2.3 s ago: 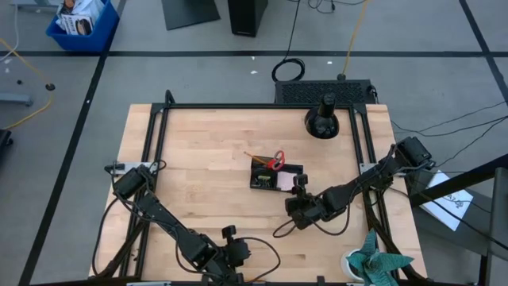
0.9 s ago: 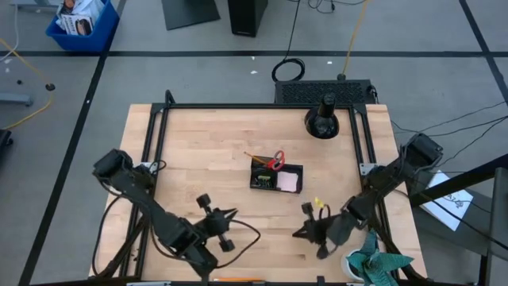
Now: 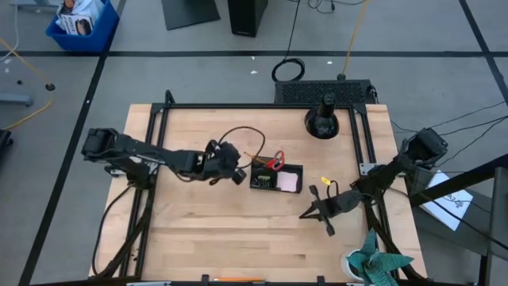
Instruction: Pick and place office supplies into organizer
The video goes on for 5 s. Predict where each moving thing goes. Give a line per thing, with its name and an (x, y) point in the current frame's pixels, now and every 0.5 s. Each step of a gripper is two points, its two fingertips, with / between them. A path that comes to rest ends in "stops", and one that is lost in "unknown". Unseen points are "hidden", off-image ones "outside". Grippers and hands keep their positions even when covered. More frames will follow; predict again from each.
black desk organizer: (276, 176) (276, 176) (277, 176) (290, 177) (296, 177) stops
yellow pencil: (260, 160) (260, 160) (263, 161) (275, 164) (281, 165) stops
red-handled scissors: (275, 162) (275, 162) (276, 164) (289, 166) (295, 166) stops
robot's left gripper: (240, 155)/(241, 157) (246, 150)/(247, 151) (254, 149)/(255, 150) (274, 156)/(275, 158) (273, 150)/(274, 151) (264, 171)/(265, 172) (262, 173)/(264, 176) (260, 165)/(266, 176) (264, 160)/(270, 170) (266, 158)/(270, 166) (267, 160)/(269, 164)
robot's right gripper: (299, 219)/(299, 219) (298, 219)/(298, 219) (297, 217)/(297, 217) (295, 214)/(295, 214) (296, 216)/(296, 216) (305, 208)/(305, 208) (308, 204)/(308, 204) stops

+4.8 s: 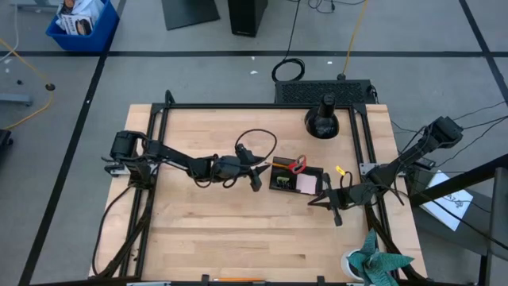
robot's left gripper: (267, 159)/(270, 165) (268, 162)/(268, 162) (278, 162)/(278, 163) (283, 155)/(283, 156) (276, 152)/(276, 152) (287, 158)/(287, 159) (290, 160)/(290, 161) (290, 161)/(290, 162) (297, 159)/(298, 167) (300, 154)/(301, 165) (280, 163)/(281, 174)

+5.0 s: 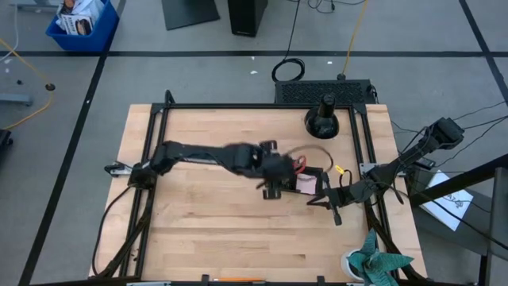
robot's left gripper: (280, 163)/(281, 174) (281, 169)/(281, 184) (278, 155)/(279, 170) (282, 165)/(283, 177) (284, 163)/(286, 174) (291, 165)/(293, 176) (293, 163)/(294, 170) (292, 167)/(292, 168) (294, 167)/(294, 167) (295, 165)/(296, 171) (283, 170)/(284, 181)

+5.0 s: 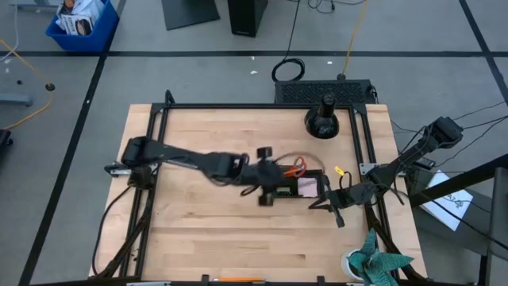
black desk organizer: (297, 183) (297, 183) (297, 183) (297, 183) (297, 183) (297, 183) (291, 184) (287, 184) stops
red-handled scissors: (296, 168) (296, 168) (296, 168) (296, 168) (296, 168) (296, 168) (290, 169) (286, 168) stops
robot's left gripper: (283, 170)/(284, 181) (247, 229)/(247, 230) (249, 222)/(249, 223) (250, 192)/(251, 193) (256, 177)/(256, 177) (257, 174)/(258, 174) (259, 178)/(260, 178) (260, 179)/(260, 180) (259, 180)/(259, 180) (253, 182)/(253, 182) (243, 230)/(243, 231)
robot's right gripper: (309, 208)/(309, 208) (309, 208)/(309, 208) (307, 205)/(307, 205) (323, 189)/(323, 189) (335, 181)/(335, 181) (325, 184)/(325, 184) (316, 185)/(316, 185) (310, 183)/(310, 183) (310, 182)/(310, 182) (310, 181)/(310, 180) (313, 182)/(314, 177)

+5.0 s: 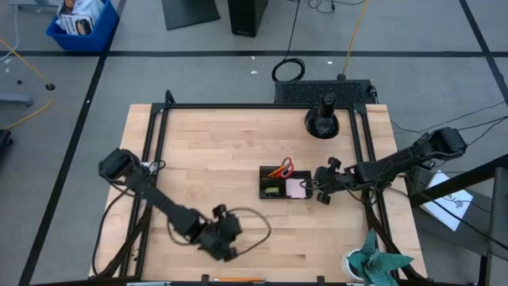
orange pencil: (238, 280) (238, 280) (238, 280) (238, 280) (238, 280) (240, 275) (242, 269) (242, 258) (233, 235) (244, 220) (250, 199)
robot's left gripper: (243, 230)/(243, 231) (236, 255)/(237, 264) (221, 282)/outside (226, 282)/outside (223, 274)/outside (220, 271)/(220, 279) (221, 265)/(221, 267) (227, 256)/(227, 257) (219, 237)/(219, 238) (228, 219)/(228, 219) (235, 210)/(235, 210)
robot's right gripper: (313, 182)/(314, 177) (315, 179)/(317, 174) (316, 185)/(317, 179) (316, 188)/(317, 182) (315, 187)/(316, 181) (315, 187)/(316, 181) (315, 187)/(316, 181) (313, 193)/(313, 187) (311, 199)/(310, 192) (303, 230)/(298, 216) (280, 232)/(278, 217)

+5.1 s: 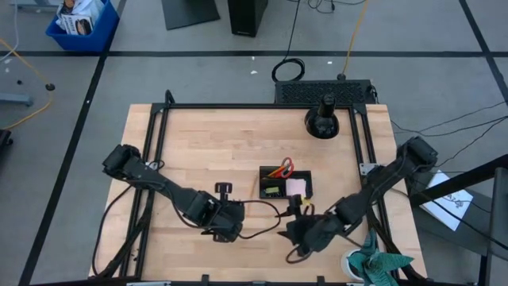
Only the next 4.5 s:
black desk organizer: (285, 184) (285, 184) (285, 184) (295, 189) (310, 197) (314, 199) stops
yellow pencil: (279, 171) (279, 171) (279, 171) (288, 177) (301, 186) stops
red-handled scissors: (284, 168) (284, 168) (284, 168) (295, 176) (311, 186) (315, 188) stops
orange pencil: (251, 196) (252, 192) (255, 187) (258, 188) (260, 191) (263, 194) (267, 194) (270, 189) (271, 187) (288, 198)
robot's left gripper: (234, 209)/(234, 209) (251, 212)/(251, 212) (252, 201)/(255, 204) (244, 197)/(249, 202) (246, 203)/(246, 204) (249, 204)/(249, 204) (254, 202)/(255, 204) (260, 196)/(261, 198) (259, 187)/(260, 189) (281, 199)/(281, 200)
robot's right gripper: (278, 231)/(276, 217) (281, 222)/(280, 209) (304, 208)/(304, 206) (309, 202)/(309, 202) (310, 202)/(310, 202) (310, 202)/(310, 202) (310, 202)/(310, 202) (310, 202)/(310, 202) (310, 202)/(310, 202) (309, 209)/(309, 209)

